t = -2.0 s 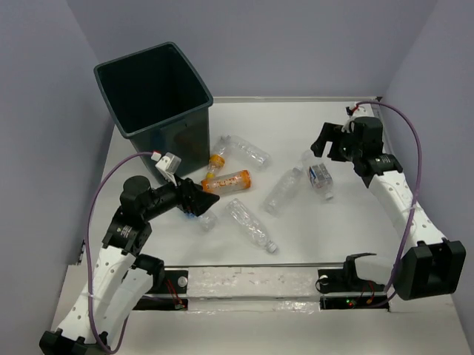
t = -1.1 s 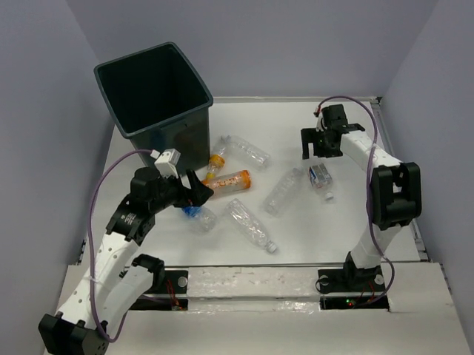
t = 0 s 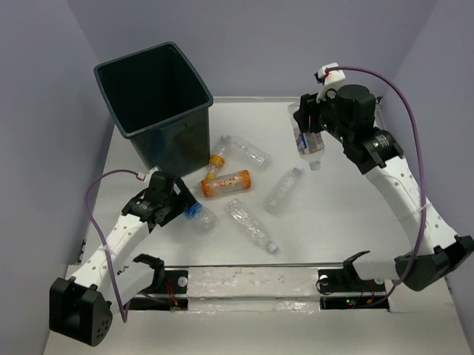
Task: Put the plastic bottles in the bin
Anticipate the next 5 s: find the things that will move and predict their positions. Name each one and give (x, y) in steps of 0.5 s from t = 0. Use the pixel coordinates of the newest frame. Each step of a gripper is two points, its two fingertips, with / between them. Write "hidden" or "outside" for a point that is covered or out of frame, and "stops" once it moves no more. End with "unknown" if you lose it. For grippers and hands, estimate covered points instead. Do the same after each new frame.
clear bottle with blue, white and orange label: (306, 135) (223, 88) (174, 67) hidden hidden hidden hidden hidden hidden hidden hidden
clear bottle with blue label: (196, 212) (195, 211) (195, 210) (194, 212) (193, 219) (170, 163) (153, 70) (160, 101) hidden hidden (155, 134)
clear unlabelled bottle: (251, 225) (251, 225) (251, 225) (251, 225) (251, 225) (251, 225) (251, 225) (248, 227) (235, 189) (189, 108) (153, 57)
robot's left gripper: (173, 215)/(194, 201) (176, 205)/(193, 189) (172, 205)/(188, 188) (172, 202)/(185, 188) (173, 206)/(186, 194) (155, 144)/(170, 136) (120, 45)/(144, 31) (113, 50)/(141, 34) (121, 95)/(149, 81) (167, 181)/(187, 172) (192, 210)/(205, 198)
robot's right gripper: (298, 113)/(312, 108) (215, 71)/(227, 58) (168, 52)/(178, 38) (185, 116)/(200, 95) (231, 182)/(244, 168) (239, 218)/(255, 204) (236, 229)/(251, 214) (238, 226)/(246, 219) (230, 198)/(238, 189) (192, 103)/(205, 89) (139, 57)/(152, 43)

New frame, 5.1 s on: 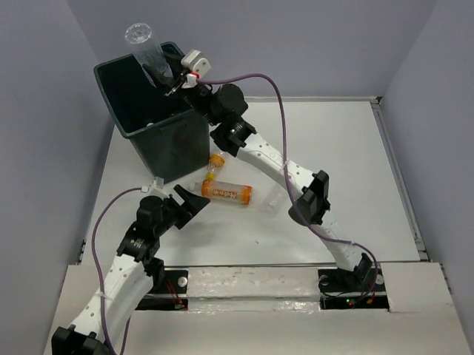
clear unlabelled bottle: (151, 58) (166, 114) (170, 124) (170, 124) (170, 124) (170, 124) hidden (170, 124) (170, 124) hidden hidden
large orange-labelled bottle: (223, 191) (223, 191) (223, 191) (224, 191) (228, 199) (228, 179) (188, 92) (129, 41) (158, 73) (157, 119) (156, 121)
clear unlabelled bottle: (283, 191) (283, 191) (283, 191) (283, 191) (288, 192) (294, 194) (298, 190) (288, 164) (259, 127) (216, 66) (170, 78)
robot's left gripper: (195, 212)/(208, 200) (199, 208)/(212, 195) (206, 201)/(219, 185) (210, 195)/(224, 179) (215, 192)/(224, 184) (223, 198)/(234, 192) (172, 74)/(188, 65) (111, 41)/(138, 23) (127, 71)/(158, 57) (172, 159)/(196, 159) (188, 190)/(208, 188)
robot's right gripper: (144, 62)/(156, 50) (158, 100)/(176, 75) (214, 155)/(229, 130) (257, 173)/(281, 164) (279, 175)/(303, 177) (285, 184)/(301, 187) (291, 175)/(306, 179) (285, 163)/(300, 164) (251, 121)/(266, 116) (198, 54)/(215, 42) (152, 81)/(172, 62)

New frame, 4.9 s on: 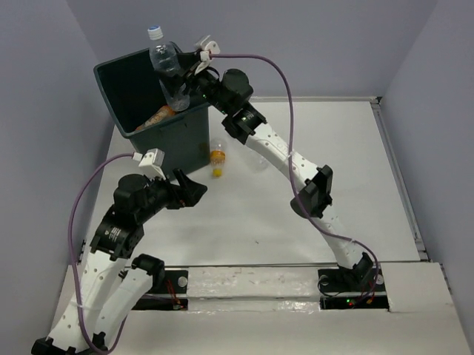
clear unlabelled bottle: (168, 70) (181, 121) (181, 124) (181, 123) (179, 120) (179, 120) (179, 119) hidden (179, 119) stops
small bottle with orange label and yellow cap: (218, 156) (218, 156) (218, 156) (218, 156) (220, 154) (228, 147) (237, 140) (184, 76) (147, 61) hidden hidden
clear unlabelled bottle: (250, 149) (250, 149) (250, 149) (251, 149) (253, 149) (260, 149) (267, 148) (274, 145) (248, 128) (203, 86) (164, 51)
robot's left gripper: (186, 188)/(207, 187) (210, 191)/(233, 188) (209, 180)/(233, 175) (212, 171)/(234, 166) (214, 167)/(229, 163) (218, 174)/(226, 172) (233, 172)/(242, 171) (178, 93)/(188, 88) (144, 92)/(168, 77) (126, 131)/(152, 122) (153, 176)/(177, 173)
robot's right gripper: (153, 71)/(171, 54) (189, 98)/(209, 76) (266, 133)/(286, 123) (261, 149)/(278, 141) (253, 150)/(269, 142) (254, 158)/(259, 156) (268, 163)/(276, 161) (280, 155)/(289, 153) (253, 141)/(261, 136) (212, 96)/(221, 90) (170, 67)/(180, 60)

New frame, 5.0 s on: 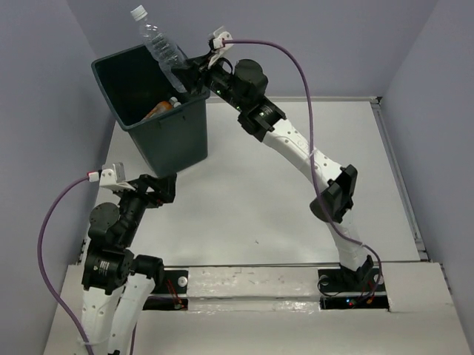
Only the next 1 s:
clear unlabelled bottle: (164, 50) (157, 98) (148, 104)
robot's left gripper: (151, 175)/(175, 172) (158, 177)/(182, 176) (167, 158)/(188, 165)
robot's right gripper: (173, 68)/(182, 61) (163, 87)/(183, 70) (265, 134)/(291, 121)

